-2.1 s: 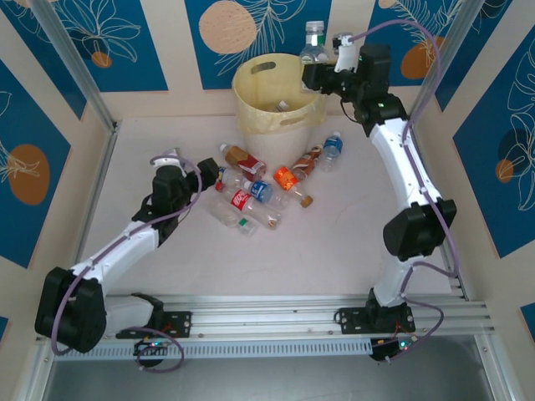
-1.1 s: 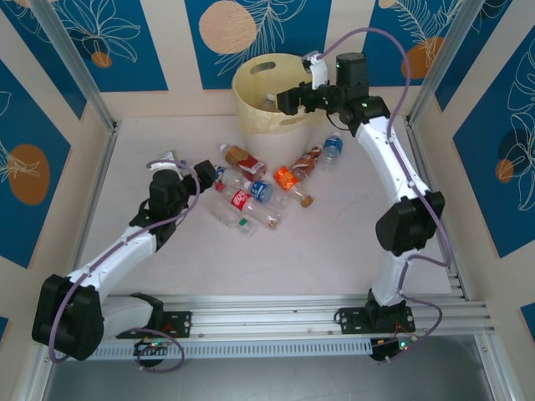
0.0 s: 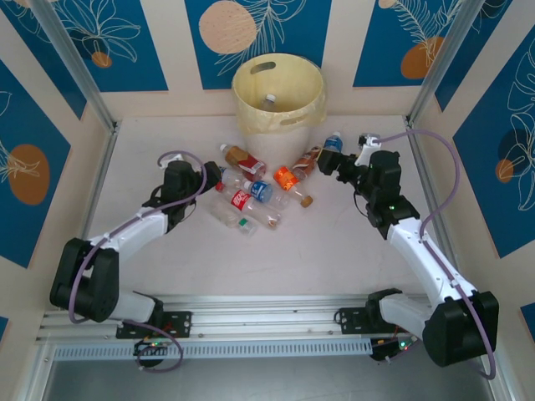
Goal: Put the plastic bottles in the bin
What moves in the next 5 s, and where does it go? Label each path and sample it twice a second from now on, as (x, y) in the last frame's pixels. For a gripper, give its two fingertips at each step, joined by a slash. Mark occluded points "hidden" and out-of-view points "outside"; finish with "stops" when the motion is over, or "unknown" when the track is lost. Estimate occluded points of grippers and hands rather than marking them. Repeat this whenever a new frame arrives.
Pepsi bottle: (216, 174) (216, 174) (215, 174) (214, 174) (213, 172) (211, 165) (208, 157) (203, 146) (197, 125) (216, 76) (243, 52)
robot's left gripper: (190, 182)/(213, 168) (188, 182)/(209, 165) (189, 183)/(207, 163) (197, 181)/(211, 158) (197, 182)/(206, 161) (199, 172)/(205, 160) (197, 164)/(204, 153) (186, 137)/(195, 128) (183, 112)/(193, 105) (205, 56)/(219, 56) (238, 27)/(252, 29)
robot's right gripper: (324, 151)/(350, 155) (331, 152)/(357, 159) (335, 155)/(362, 163) (340, 156)/(367, 165) (341, 158)/(368, 167) stops

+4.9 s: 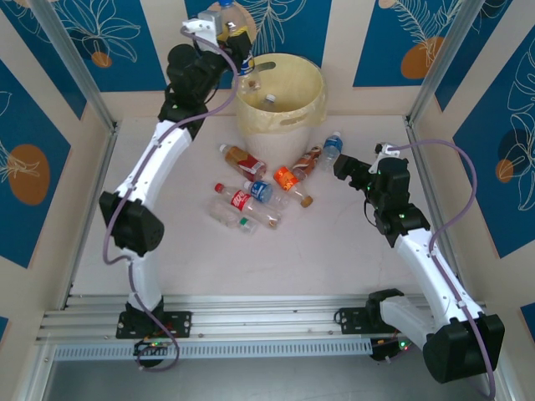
Pepsi bottle: (239, 49) (259, 63) (267, 90) (271, 90) stops
blue-label Pocari Sweat bottle: (330, 151) (330, 151) (330, 151) (330, 151) (330, 151) (330, 151) (331, 151) (333, 152) (337, 157) (341, 162) (343, 153)
robot's left gripper: (232, 26)/(247, 28) (252, 42)/(268, 44) (244, 72)/(272, 68) (236, 69)/(265, 65) (229, 98)/(257, 97) (201, 125)/(228, 118) (181, 156)/(205, 142) (172, 165)/(194, 149) (169, 169)/(190, 152) (162, 167)/(183, 150) (163, 172)/(184, 154)
robot's right gripper: (343, 157)/(371, 167) (346, 158)/(374, 168) (345, 159)/(373, 169) (349, 161)/(376, 173) (350, 165)/(374, 181) (340, 159)/(362, 174) (330, 149)/(351, 162) (324, 146)/(344, 158) (324, 151)/(341, 159) (333, 161)/(346, 168) (336, 153)/(349, 160)

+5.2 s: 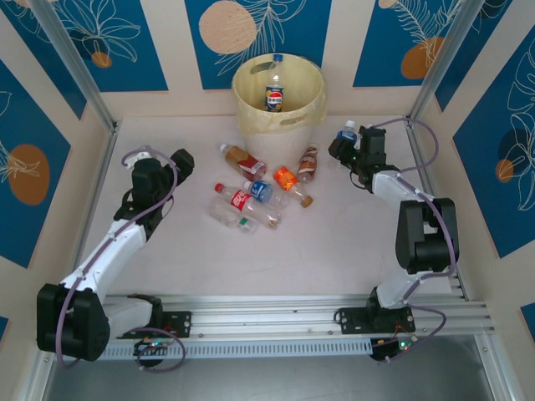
blue-label Pocari Sweat bottle: (344, 145) (348, 116) (322, 75) (297, 76) (290, 102) stops
robot's left gripper: (163, 173)/(184, 155) (162, 174)/(182, 156) (160, 175)/(180, 156) (157, 180)/(177, 160) (156, 180)/(175, 160) (157, 181)/(176, 161) (166, 182)/(186, 163) (190, 171)/(217, 163) (217, 181)/(241, 189) (215, 186)/(242, 188) (212, 220)/(238, 208)
robot's right gripper: (335, 146)/(347, 153) (337, 116)/(348, 123) (310, 74)/(322, 78) (287, 71)/(302, 73) (287, 78)/(317, 80) (291, 79)/(323, 81) (305, 99)/(335, 100) (335, 148)/(361, 157) (346, 148)/(372, 159) (349, 151)/(374, 163) (351, 152)/(375, 165)

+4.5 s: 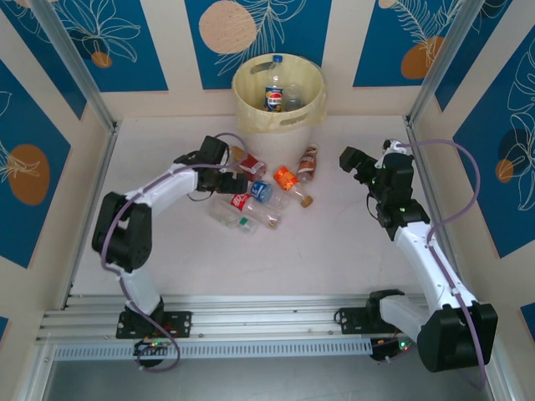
clear bottle with green band: (232, 216) (227, 219) (223, 222) (222, 216) (221, 197) (224, 169) (234, 123) (251, 80) (261, 67) (260, 83) (258, 97)
robot's left gripper: (216, 186)/(242, 188) (212, 220)/(238, 207) (212, 227)/(232, 216) (216, 215)/(230, 209) (213, 202)/(227, 197) (217, 161)/(231, 159) (229, 112)/(244, 114) (251, 57)/(267, 65) (259, 53)/(276, 61) (246, 61)/(269, 71) (225, 50)/(258, 53)

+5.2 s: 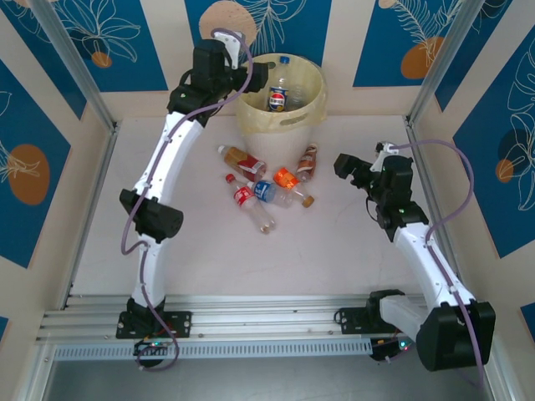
orange-label bottle: (292, 185) (292, 185) (292, 185) (291, 185) (289, 186) (287, 180) (285, 173) (279, 170) (270, 171) (267, 171) (261, 154)
red-label cola bottle: (251, 205) (251, 205) (251, 205) (251, 205) (249, 206) (242, 210) (234, 215) (230, 218) (233, 217) (238, 213) (242, 210)
robot's left gripper: (230, 63)/(261, 67) (227, 98)/(256, 102) (225, 116)/(254, 115) (208, 128)/(236, 123) (203, 135)/(228, 126) (204, 136)/(228, 126) (231, 151)/(248, 142) (265, 166)/(279, 159) (268, 163)/(276, 159) (267, 164)/(275, 160) (259, 147)/(269, 146)
robot's right gripper: (342, 157)/(367, 166) (324, 170)/(350, 172) (306, 199)/(323, 185) (299, 205)/(308, 193) (300, 205)/(307, 196) (308, 207)/(315, 199) (295, 194)/(303, 187) (278, 189)/(285, 183) (270, 193)/(276, 187) (280, 190)/(295, 173) (318, 167)/(344, 161)

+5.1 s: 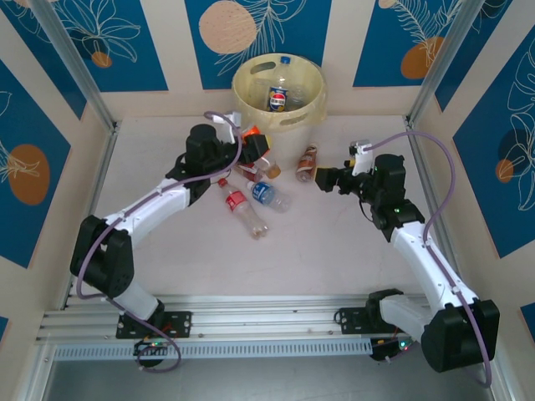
orange-label bottle: (260, 150) (258, 96) (257, 99) (256, 101) stops
robot's left gripper: (258, 139)/(269, 138) (254, 84)/(268, 86) (248, 59)/(265, 62) (249, 55)/(266, 57) (237, 58)/(267, 59) (232, 60)/(261, 60) (231, 107)/(257, 104) (217, 155)/(243, 143) (219, 206)/(241, 189) (228, 200)/(248, 184) (236, 200)/(251, 188)
robot's right gripper: (318, 168)/(344, 162) (314, 172)/(338, 167) (311, 173)/(334, 169) (311, 175)/(335, 172) (312, 176)/(336, 173) (313, 173)/(337, 170) (311, 175)/(334, 174) (313, 175)/(336, 174) (314, 175)/(337, 175) stops

